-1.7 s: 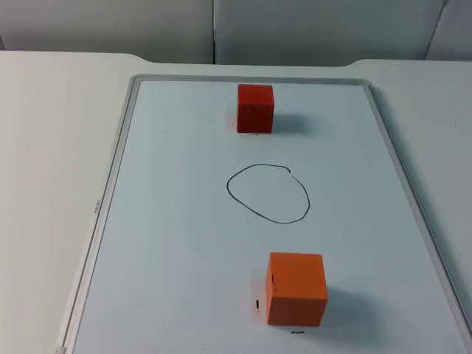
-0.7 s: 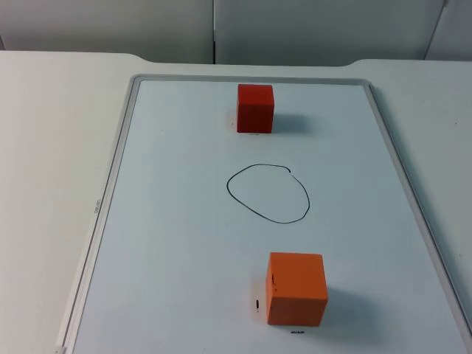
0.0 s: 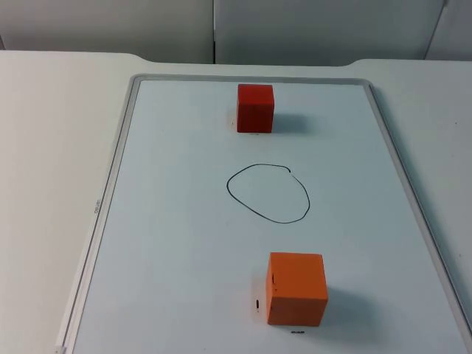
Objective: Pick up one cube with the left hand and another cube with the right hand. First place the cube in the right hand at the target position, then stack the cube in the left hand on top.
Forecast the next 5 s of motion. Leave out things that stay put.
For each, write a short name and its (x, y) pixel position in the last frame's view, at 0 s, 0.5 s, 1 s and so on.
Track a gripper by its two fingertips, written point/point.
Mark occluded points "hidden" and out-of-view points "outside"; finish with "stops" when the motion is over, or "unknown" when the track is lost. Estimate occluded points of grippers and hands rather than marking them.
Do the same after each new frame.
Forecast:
red cube: (255, 108) (255, 108) (255, 108) (255, 108) (256, 108) (256, 93) (255, 69) hidden hidden (58, 157) (11, 123)
robot's left gripper: outside outside (235, 70)/(294, 72) (238, 90)/(297, 94) (236, 101)/(293, 105) (245, 104)/(277, 106) outside outside outside (23, 135)/(73, 156) outside

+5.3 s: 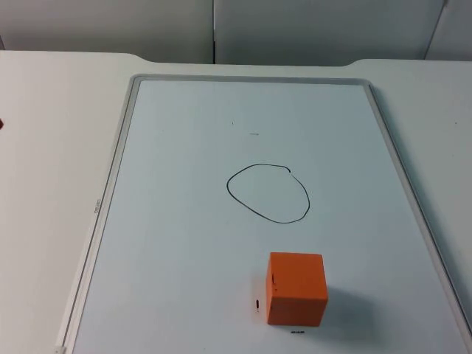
red cube: (1, 124) hidden hidden (1, 134) (1, 133) (0, 132) (0, 132) (0, 132) hidden (0, 128) (1, 125)
orange cube: (296, 288) (296, 288) (296, 288) (296, 288) (296, 288) (296, 288) (293, 265) (289, 225) hidden hidden (451, 112)
robot's right gripper: outside (436, 40)/outside (285, 297)/(296, 209) (294, 342)/(297, 257) (285, 335)/(289, 253) (282, 350)/(286, 273) (282, 329)/(285, 286) (302, 132)/(320, 84) outside outside (423, 104)/(465, 84)

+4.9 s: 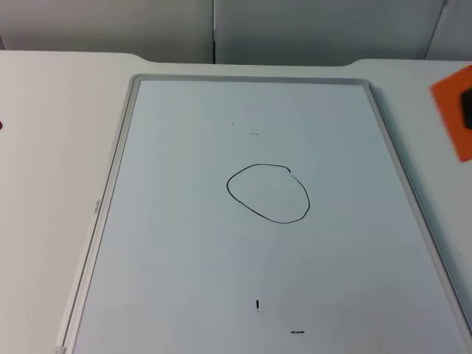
red cube: (1, 125) (1, 124) (1, 123) (1, 122) (1, 122) (1, 122) (1, 122) (1, 120) (52, 102) (136, 72) (220, 43)
orange cube: (470, 111) (378, 115) (301, 134) (287, 174) (281, 181) stops
robot's left gripper: outside outside outside outside outside outside outside outside outside (76, 67)/(123, 91) (211, 21)/(249, 42)
robot's right gripper: outside (291, 72)/(331, 53) (278, 139)/(308, 124) (265, 183)/(294, 168) (261, 193)/(289, 179) (255, 196)/(294, 177) (243, 92)/(305, 70) outside stops

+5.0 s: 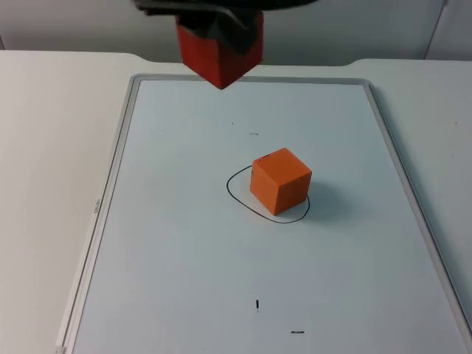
red cube: (220, 43) (251, 91) (282, 139) (283, 143) (283, 148) stops
robot's left gripper: (211, 21)/(249, 42) (264, 83)/(294, 102) (275, 128)/(303, 146) (276, 133)/(303, 151) (276, 138)/(302, 156) (273, 135)/(312, 160) (283, 71)/(330, 96) outside outside stops

